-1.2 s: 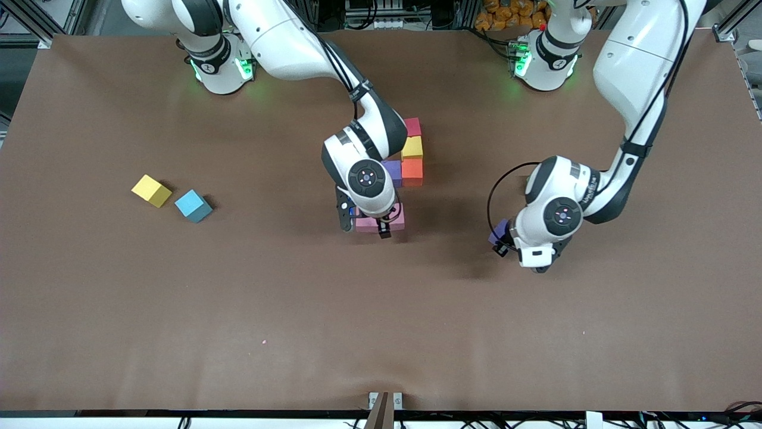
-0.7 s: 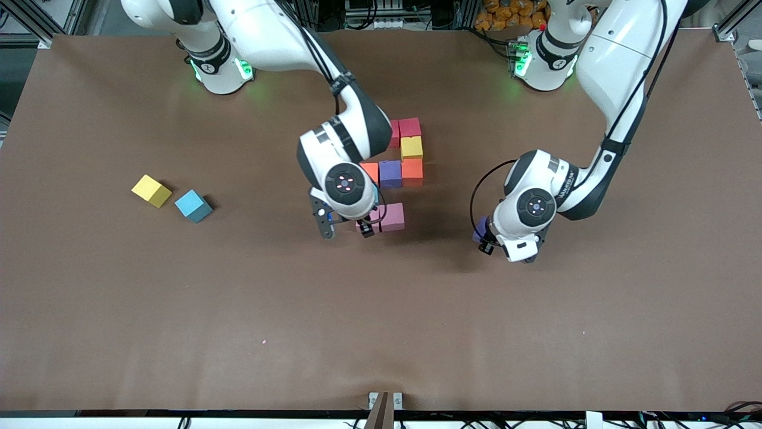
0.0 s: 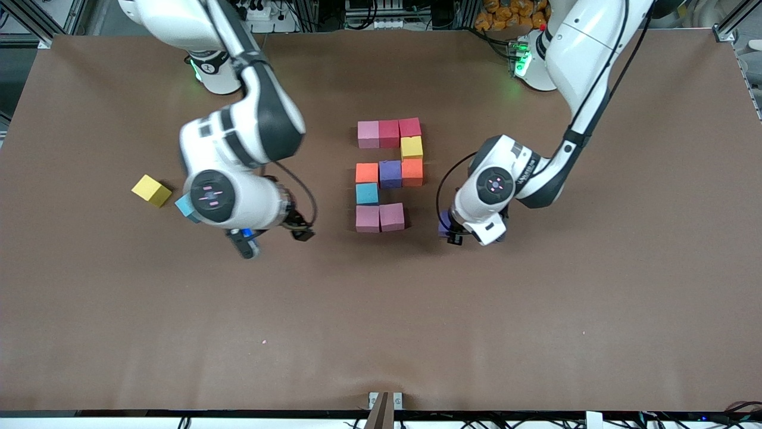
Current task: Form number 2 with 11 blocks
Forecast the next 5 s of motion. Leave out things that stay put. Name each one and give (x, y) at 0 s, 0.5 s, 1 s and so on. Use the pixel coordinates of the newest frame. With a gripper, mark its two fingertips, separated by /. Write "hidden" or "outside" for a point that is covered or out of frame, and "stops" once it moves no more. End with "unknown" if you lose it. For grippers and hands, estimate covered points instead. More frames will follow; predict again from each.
purple block: (450, 224) (428, 222) (421, 218) (418, 217) stops
robot's left gripper: (451, 235)/(453, 218) (427, 233)/(427, 216) (421, 230)/(420, 213) (419, 228)/(418, 211) (415, 226)/(414, 209) (415, 227)/(414, 210) (414, 228)/(413, 211) (414, 234)/(414, 206) (411, 238)/(411, 208) (413, 240)/(414, 209) (433, 262)/(440, 228)
robot's right gripper: (289, 194)/(310, 225) (237, 206)/(263, 234) (207, 216)/(234, 242) (198, 216)/(228, 240) (175, 214)/(206, 234) (154, 206)/(190, 214) (116, 188)/(159, 185) (97, 167)/(144, 161) (33, 158)/(87, 150) (23, 163)/(75, 155) (26, 164)/(76, 160)

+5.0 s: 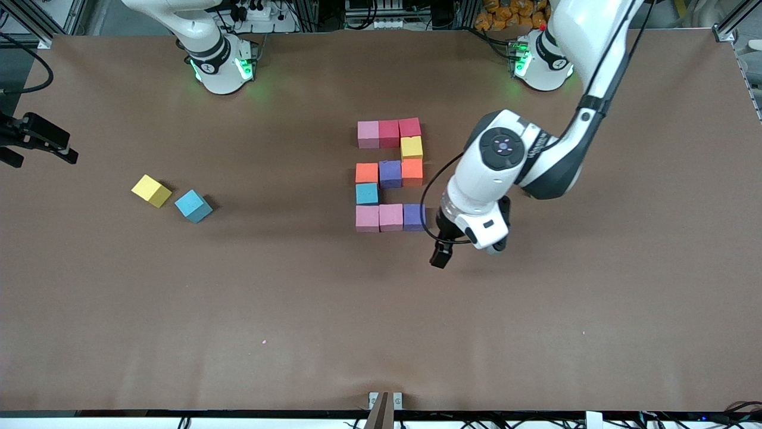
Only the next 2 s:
robot's left gripper: (433, 262)/(440, 228) (490, 277)/(507, 246) (547, 255)/(579, 231) (593, 227)/(635, 212) (640, 183)/(691, 178)

